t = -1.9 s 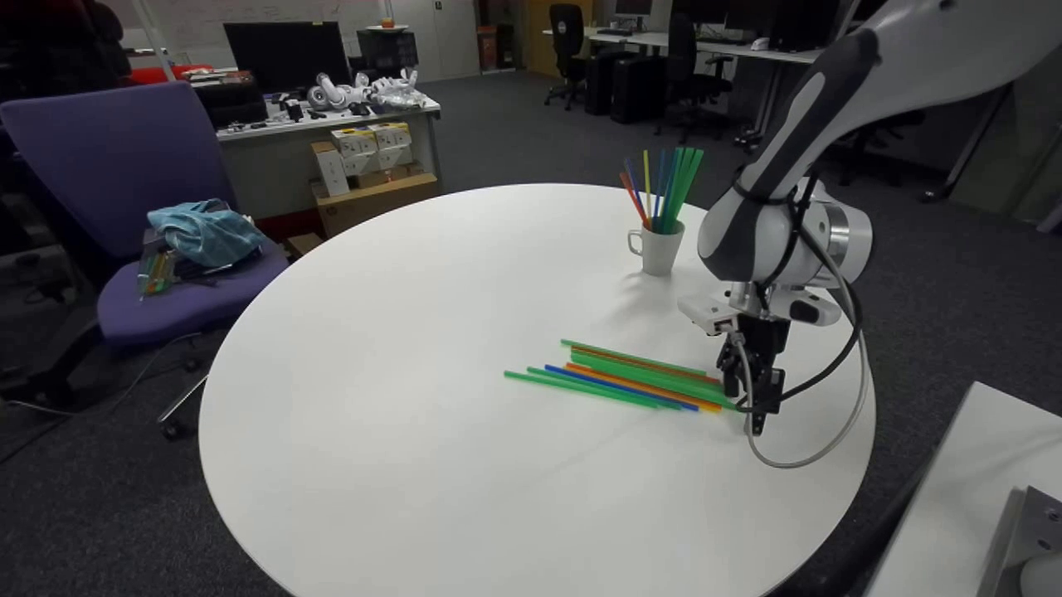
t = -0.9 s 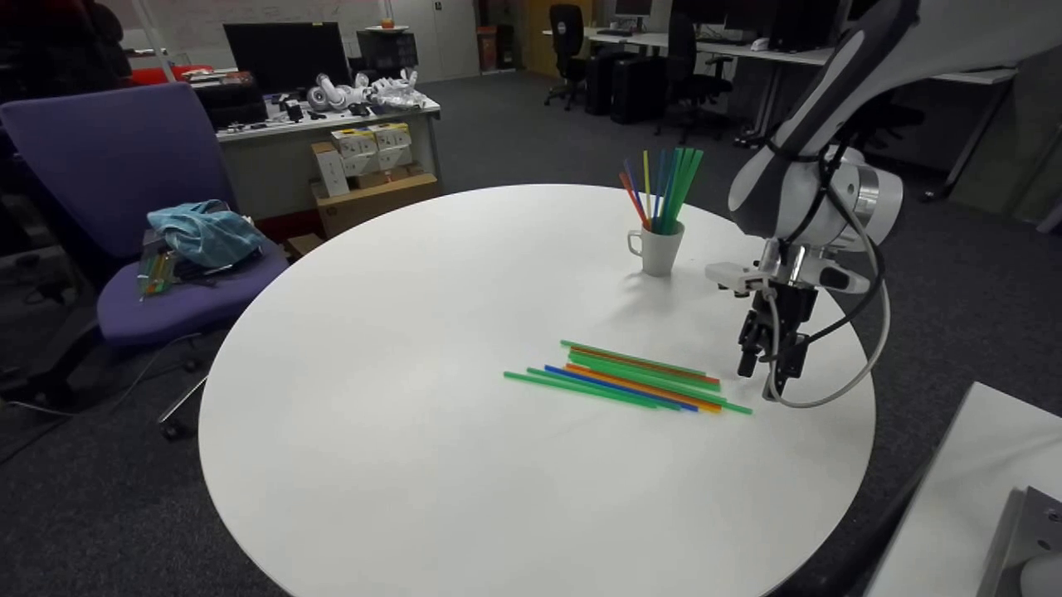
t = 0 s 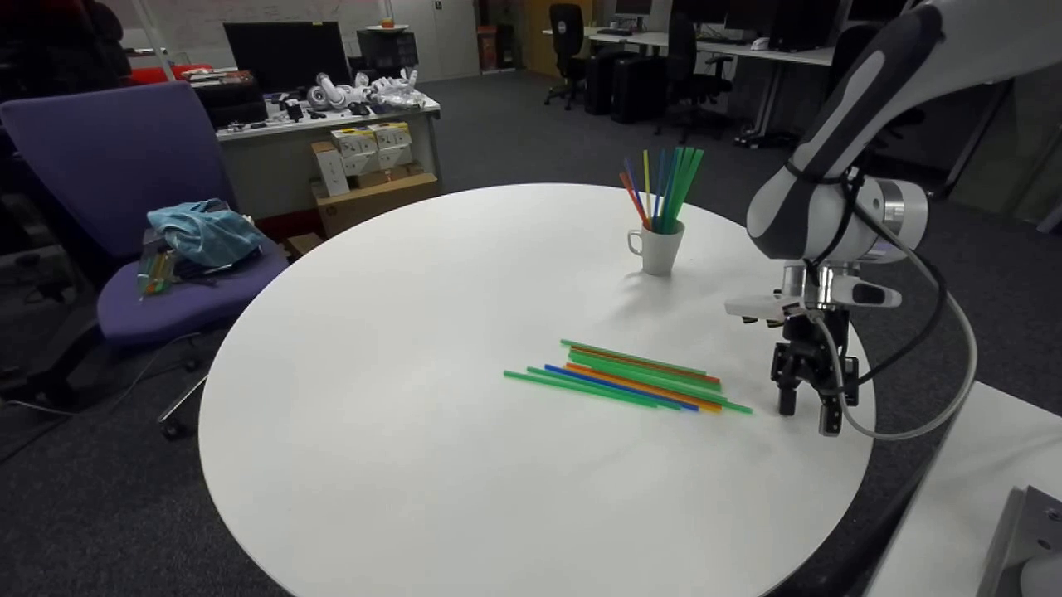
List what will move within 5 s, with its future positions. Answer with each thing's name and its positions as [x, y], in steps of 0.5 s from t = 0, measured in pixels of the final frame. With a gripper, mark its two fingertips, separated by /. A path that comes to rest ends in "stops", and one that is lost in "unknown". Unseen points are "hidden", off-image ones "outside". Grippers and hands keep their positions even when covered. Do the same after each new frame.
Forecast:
green straw: [669, 388] [669, 388] [666, 388] [661, 387] [655, 386] [649, 385] stops
gripper: [829, 436]/[788, 416] [821, 440]/[780, 420] [791, 440]/[756, 420] [768, 439]/[739, 419] [752, 436]/[730, 414] [756, 440]/[733, 418] [760, 441]/[735, 419] [773, 439]/[744, 418] [778, 442]/[745, 420] [773, 448]/[740, 425] [754, 445]/[732, 421]

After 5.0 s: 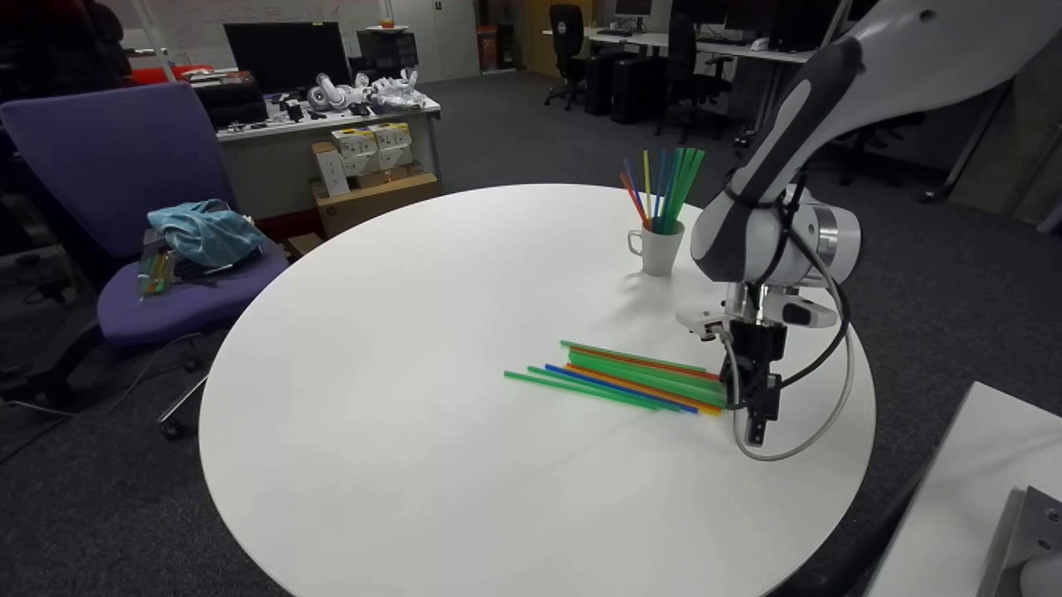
gripper: [754, 445]/[732, 421] [742, 443]/[728, 421] [736, 439]/[725, 416] [714, 376]/[700, 349] [684, 307]/[678, 275] [668, 294]/[674, 257] [669, 351]/[668, 316] [680, 379]/[671, 346] stops

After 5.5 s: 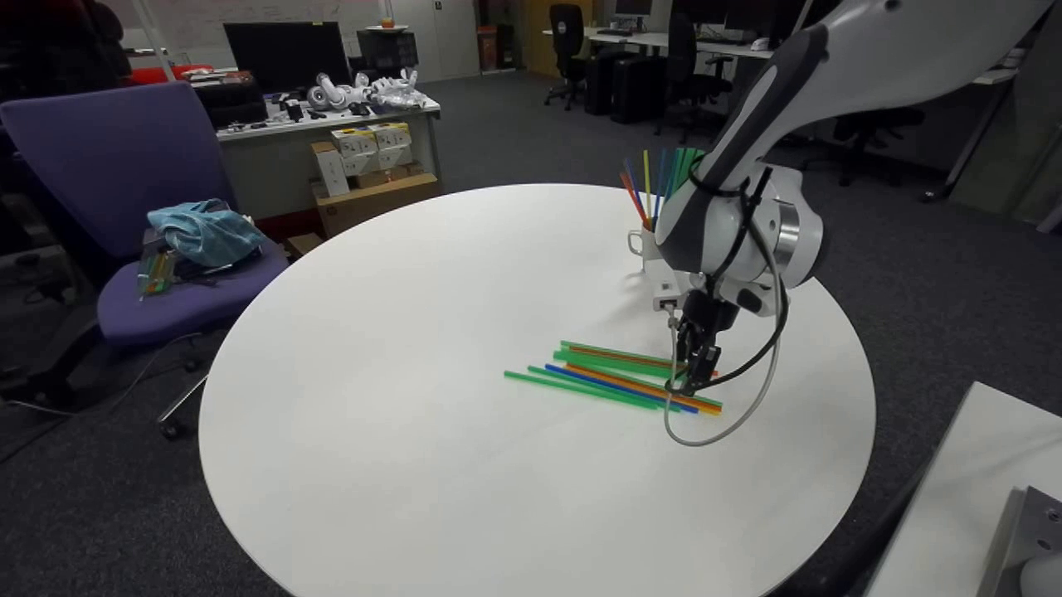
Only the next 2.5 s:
gripper: [686, 395]/[677, 363] [688, 406]/[678, 375] [688, 404]/[678, 373] [665, 345]/[663, 312] [668, 306]/[685, 276] [661, 279]/[684, 251]

